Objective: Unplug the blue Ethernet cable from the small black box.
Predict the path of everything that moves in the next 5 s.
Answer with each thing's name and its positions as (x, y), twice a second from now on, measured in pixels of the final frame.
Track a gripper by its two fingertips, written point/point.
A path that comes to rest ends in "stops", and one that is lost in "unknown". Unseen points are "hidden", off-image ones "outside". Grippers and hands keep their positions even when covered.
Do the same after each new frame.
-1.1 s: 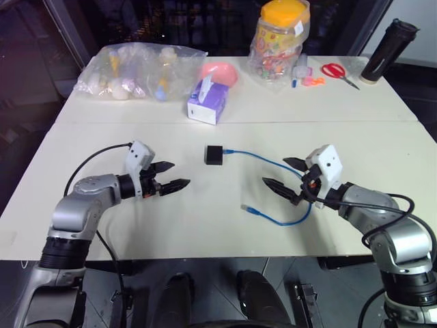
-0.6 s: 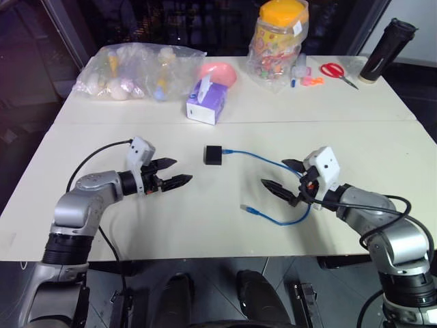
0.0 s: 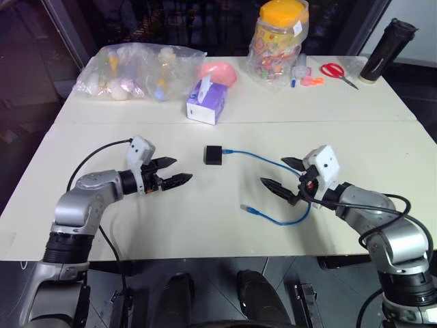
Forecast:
small black box: (214, 155) (208, 155) (207, 150) (219, 128) (217, 114) (216, 107) (213, 111) (223, 119) stops
blue Ethernet cable: (277, 187) (271, 186) (269, 181) (276, 167) (279, 157) (279, 151) (272, 154) (292, 160) (293, 161) (294, 162) (290, 161)
left gripper: (177, 160)/(193, 175) (169, 153)/(180, 175) (164, 158)/(177, 178) (172, 134)/(186, 145) (205, 119)/(212, 121) (225, 110)/(228, 107) (222, 114)/(226, 111) (232, 121)/(236, 119) stops
right gripper: (281, 159)/(260, 178) (247, 141)/(234, 160) (227, 143)/(222, 154) (240, 120)/(241, 122) (241, 105)/(242, 109) (248, 99)/(245, 108) (261, 106)/(245, 127) (235, 109)/(233, 111) (238, 108)/(237, 108) (241, 108)/(240, 105) (237, 110)/(235, 110)

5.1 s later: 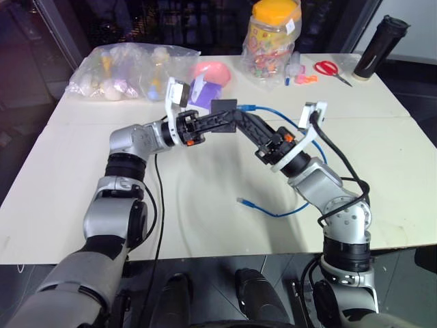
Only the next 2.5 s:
small black box: (223, 115) (221, 117) (220, 118) (225, 125) (231, 142) (229, 151)
blue Ethernet cable: (290, 161) (289, 161) (299, 164) (304, 175) (299, 187) (298, 186)
left gripper: (232, 119)/(236, 116) (231, 119)/(235, 117) (229, 120)/(233, 118) (231, 126)/(235, 128) (235, 139)/(244, 147) (232, 148)/(247, 160)
right gripper: (236, 111)/(234, 111) (236, 111)/(234, 111) (259, 110)/(257, 110) (277, 122)/(272, 122) (285, 144)/(269, 147) (295, 151)/(268, 156)

